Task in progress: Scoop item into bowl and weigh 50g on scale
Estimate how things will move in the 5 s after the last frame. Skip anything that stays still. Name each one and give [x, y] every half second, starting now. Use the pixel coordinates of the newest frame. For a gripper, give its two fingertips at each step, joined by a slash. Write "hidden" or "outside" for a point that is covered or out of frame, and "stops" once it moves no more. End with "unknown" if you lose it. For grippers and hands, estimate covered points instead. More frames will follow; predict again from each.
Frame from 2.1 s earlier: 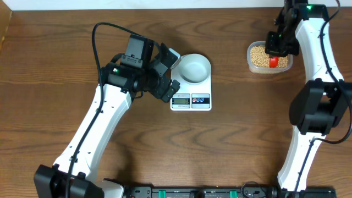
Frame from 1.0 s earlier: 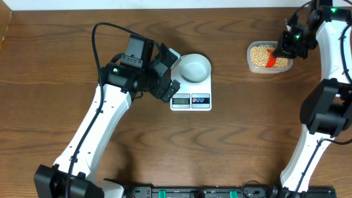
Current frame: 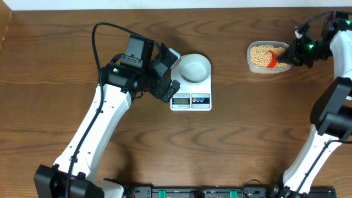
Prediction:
red measuring scoop: [272, 59] [273, 58] [273, 56] [274, 52] [273, 49] [273, 45] [264, 43] [248, 40] [229, 42] [212, 49] [201, 57]
robot's right gripper: [278, 59]/[278, 59] [281, 59]/[281, 59] [282, 55]/[282, 55] [284, 53]/[284, 53] [284, 52]/[284, 52] [285, 48]/[285, 48] [284, 43]/[284, 43] [267, 41]/[267, 41] [239, 43]/[239, 43] [219, 50]/[219, 50] [211, 56]/[211, 56]

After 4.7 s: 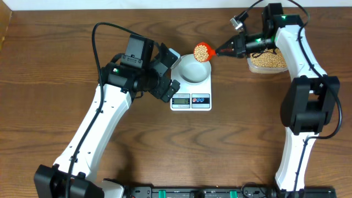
red measuring scoop: [205, 52] [199, 61] [199, 65] [201, 65] [201, 66] [201, 65] [199, 65] [196, 65] [195, 65] [195, 64] hidden
robot's right gripper: [216, 52]/[216, 52] [209, 59]/[209, 59] [209, 62]/[209, 62] [210, 61]/[210, 61] [207, 64]/[207, 64] [209, 64]/[209, 64] [204, 65]/[204, 65] [201, 65]/[201, 65] stops

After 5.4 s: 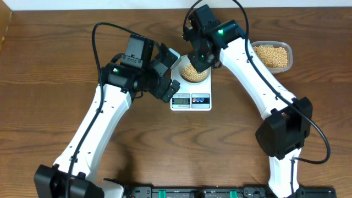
red measuring scoop: hidden hidden [203, 49] [235, 32] [250, 36] [264, 46] [279, 57] [279, 59] [277, 60] [274, 60] [272, 60]
robot's right gripper: [200, 62]/[200, 62] [199, 65]/[199, 65] [209, 46]/[209, 46] [247, 31]/[247, 31] [259, 36]/[259, 36] [281, 40]/[281, 40] [282, 54]/[282, 54] [277, 54]/[277, 54] [274, 55]/[274, 55] [270, 57]/[270, 57] [268, 58]/[268, 58]

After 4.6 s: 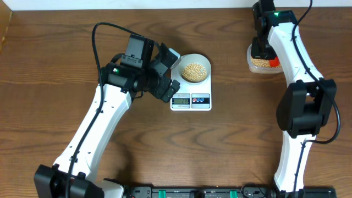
red measuring scoop: [273, 60] [272, 61] [270, 60] [269, 58] [271, 58] [271, 59] [271, 58] [271, 56] [272, 52] [274, 48] [274, 47]
robot's right gripper: [268, 57]/[268, 57] [268, 58]/[268, 58] [266, 57]/[266, 57] [270, 56]/[270, 56] [277, 57]/[277, 57] [277, 65]/[277, 65] [276, 63]/[276, 63] [279, 60]/[279, 60] [280, 58]/[280, 58] [283, 55]/[283, 55] [283, 54]/[283, 54]

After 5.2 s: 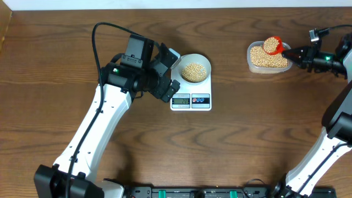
red measuring scoop: [274, 46] [278, 44] [279, 40] [269, 39] [248, 40] [226, 46] [215, 49] [206, 54] [201, 59] [201, 61] [200, 64]
robot's right gripper: [283, 53]/[283, 53] [287, 51]/[287, 51] [288, 48]/[288, 48] [282, 47]/[282, 47] [258, 48]/[258, 48] [235, 52]/[235, 52] [226, 55]/[226, 55] [215, 60]/[215, 60] [213, 62]/[213, 62] [213, 64]/[213, 64] [210, 67]/[210, 67]

